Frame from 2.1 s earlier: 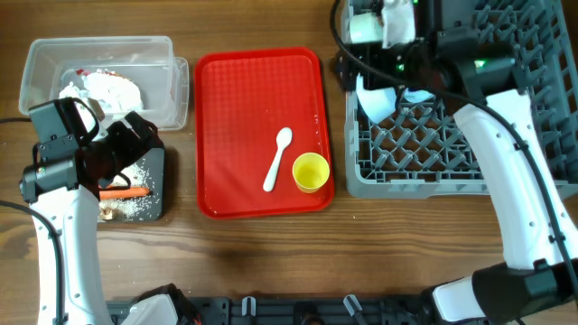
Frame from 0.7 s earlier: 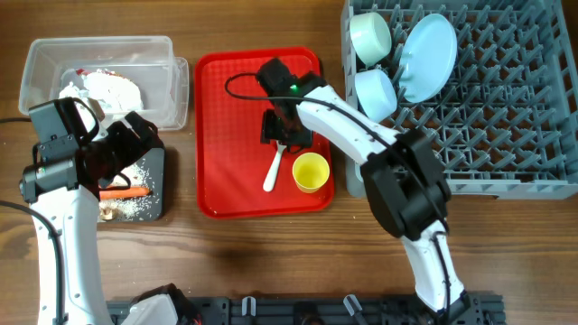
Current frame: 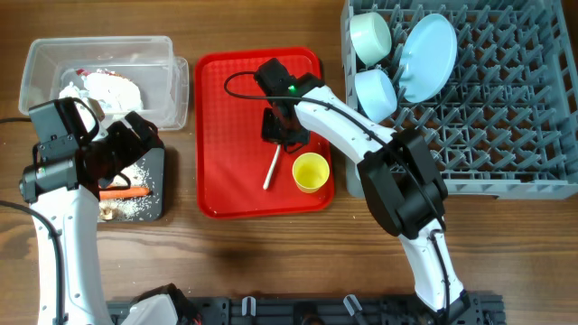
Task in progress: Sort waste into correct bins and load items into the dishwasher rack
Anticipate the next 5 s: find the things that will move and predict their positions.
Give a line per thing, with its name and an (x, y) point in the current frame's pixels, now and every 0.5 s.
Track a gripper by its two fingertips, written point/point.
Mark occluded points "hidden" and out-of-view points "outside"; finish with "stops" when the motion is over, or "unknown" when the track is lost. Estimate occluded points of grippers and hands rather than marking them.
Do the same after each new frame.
white plastic spoon: (276, 158) (300, 120) (412, 110) (431, 124) stops
yellow cup: (311, 172) (311, 172) (311, 172) (311, 172) (311, 172) (311, 172) (306, 177) (299, 125) (273, 106) (264, 87) (278, 85)
robot's left gripper: (122, 157)/(155, 128) (122, 157)/(155, 128) (122, 157)/(155, 128) (122, 157)/(155, 128) (122, 157)/(155, 128) (194, 141)/(227, 127) (286, 173)/(306, 181) (296, 116)/(296, 116) (285, 112)/(285, 112) (267, 86)/(267, 86) (287, 90)/(287, 90)
robot's right gripper: (278, 141)/(279, 141) (284, 107)/(285, 107) (454, 91)/(455, 92) (456, 98)/(466, 130) (395, 88)/(441, 108) (403, 102)/(451, 121) (424, 100)/(472, 123) (373, 85)/(413, 92) (296, 105)/(315, 85) (282, 108)/(293, 80) (281, 99)/(289, 76)

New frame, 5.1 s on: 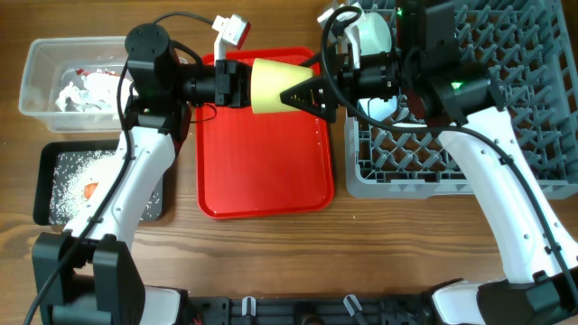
yellow cup: (282, 86) (281, 85) (346, 108) (411, 131) (420, 145) (415, 156) (412, 162) stops
robot's right gripper: (281, 99)/(289, 76) (283, 94)/(291, 77) (335, 62)/(345, 53) (403, 117)/(429, 128) (422, 136)/(451, 147) (409, 144)/(436, 155) (400, 149)/(434, 163) (415, 105)/(461, 124) (464, 189)/(530, 188) (421, 162)/(474, 154) (402, 171)/(449, 161)

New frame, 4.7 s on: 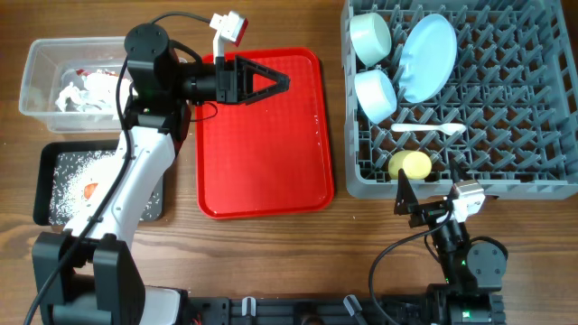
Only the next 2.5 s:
robot's left gripper: (288, 86)/(287, 84) (288, 89)/(286, 87) (262, 138)/(276, 194) (192, 151)/(238, 174) (155, 170)/(201, 170) (154, 172)/(199, 171)

